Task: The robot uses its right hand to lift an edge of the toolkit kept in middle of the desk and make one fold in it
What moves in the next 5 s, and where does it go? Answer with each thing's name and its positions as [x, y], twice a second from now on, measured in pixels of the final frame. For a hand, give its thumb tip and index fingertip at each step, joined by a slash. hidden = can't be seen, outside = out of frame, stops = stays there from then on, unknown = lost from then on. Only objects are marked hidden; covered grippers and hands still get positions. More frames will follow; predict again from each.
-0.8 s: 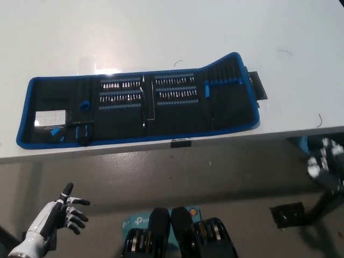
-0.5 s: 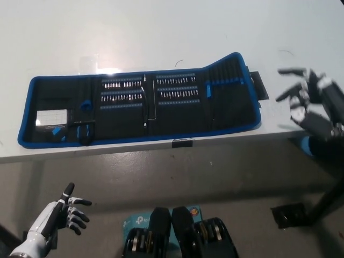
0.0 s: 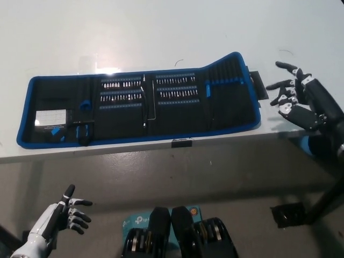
black toolkit case with blue trim: [140, 106] [140, 106] [140, 106] [140, 106] [136, 107] [128, 107] [124, 107] [111, 105] [104, 107] [103, 110] [103, 110]
left robot hand: [73, 186]/[91, 204] [73, 187]/[92, 205] [73, 189]/[92, 207] [74, 189]/[93, 208] [74, 189]/[93, 208] [74, 188]/[93, 209] [76, 188]/[95, 207] [76, 188]/[95, 208] [78, 186]/[97, 206] [80, 183]/[99, 204] [80, 183]/[99, 204]
right robot hand: [282, 100]/[276, 63] [275, 108]/[278, 72] [269, 116]/[278, 80] [258, 117]/[266, 83] [234, 106]/[246, 80] [226, 108]/[237, 85] [231, 105]/[236, 93] [196, 88]/[190, 75] [166, 105]/[154, 90] [157, 133]/[149, 118] [157, 133]/[149, 118]

